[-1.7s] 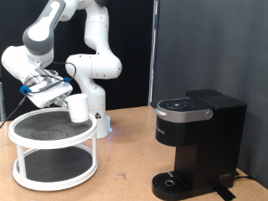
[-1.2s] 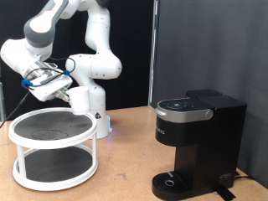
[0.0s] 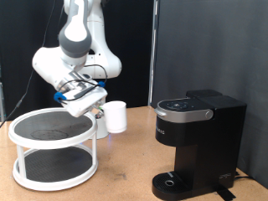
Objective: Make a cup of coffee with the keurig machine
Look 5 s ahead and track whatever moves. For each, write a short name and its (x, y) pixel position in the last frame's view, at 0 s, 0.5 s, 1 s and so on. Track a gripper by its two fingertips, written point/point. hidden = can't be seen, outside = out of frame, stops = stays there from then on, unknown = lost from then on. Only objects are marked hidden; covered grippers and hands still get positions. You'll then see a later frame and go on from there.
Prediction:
white mug: (115, 117) (122, 123) (125, 134) (127, 144) (130, 150) (141, 155) (153, 156) (161, 162) (164, 167) (166, 170) (166, 172)
gripper: (105, 114)/(105, 114) (116, 118)/(116, 118) (115, 129)/(115, 129) (117, 139)/(117, 139) (118, 144)/(118, 144) (130, 150)/(130, 150) (142, 151)/(142, 151) (150, 156)/(150, 156) (154, 161)/(154, 162) (155, 162)/(155, 164) (152, 157)/(149, 166)

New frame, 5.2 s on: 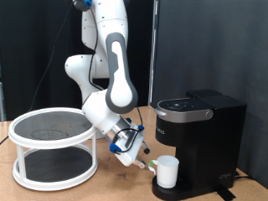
gripper: (148, 154)/(145, 164) (149, 145)/(146, 156) (152, 127)/(151, 136) (153, 117)/(153, 124) (158, 95)/(158, 97) (160, 72)/(160, 74) (161, 59)/(161, 60) (169, 61)/(175, 57) (176, 64)/(184, 60) (170, 71)/(183, 70) (171, 73)/(186, 73)

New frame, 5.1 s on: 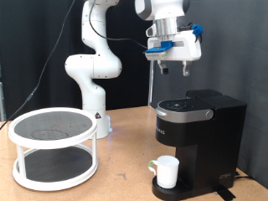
gripper: (168, 74)/(184, 75) (166, 78)/(181, 80) (169, 83)/(185, 84) (171, 87)/(185, 86) (179, 96)/(182, 96) (183, 104)/(183, 104) (184, 105)/(184, 105) (184, 105)/(184, 105) (181, 104)/(181, 104) (178, 104)/(178, 104) (176, 105)/(176, 105)

